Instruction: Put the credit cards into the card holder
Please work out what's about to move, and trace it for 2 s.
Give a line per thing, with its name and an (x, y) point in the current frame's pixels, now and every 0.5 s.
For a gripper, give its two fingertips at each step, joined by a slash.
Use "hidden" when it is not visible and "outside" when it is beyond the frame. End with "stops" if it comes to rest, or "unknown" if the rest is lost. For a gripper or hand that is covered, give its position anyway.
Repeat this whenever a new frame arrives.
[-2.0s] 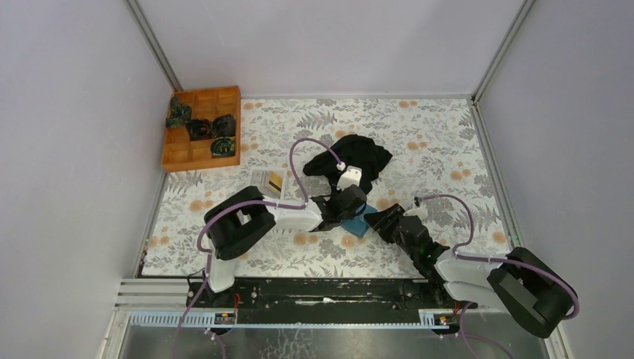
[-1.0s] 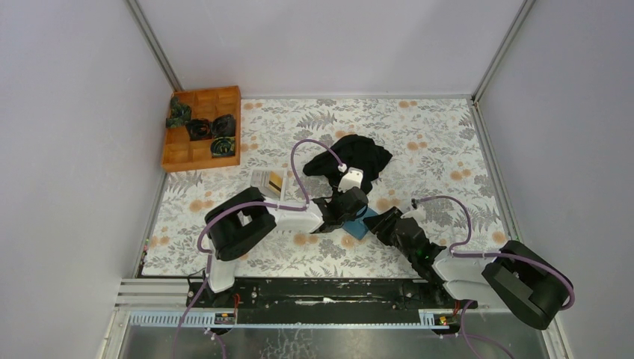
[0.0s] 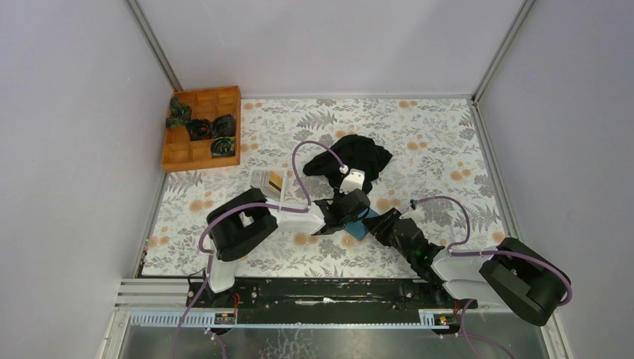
robot's left gripper: (344, 205)/(353, 208) (344, 205)/(353, 208) (329, 207)/(347, 212) (316, 199)/(338, 203) (300, 192)/(328, 195)
robot's right gripper: (364, 220)/(369, 224) (364, 219)/(368, 223) (363, 214)/(375, 221) (365, 205)/(385, 212) (383, 192)/(411, 199)

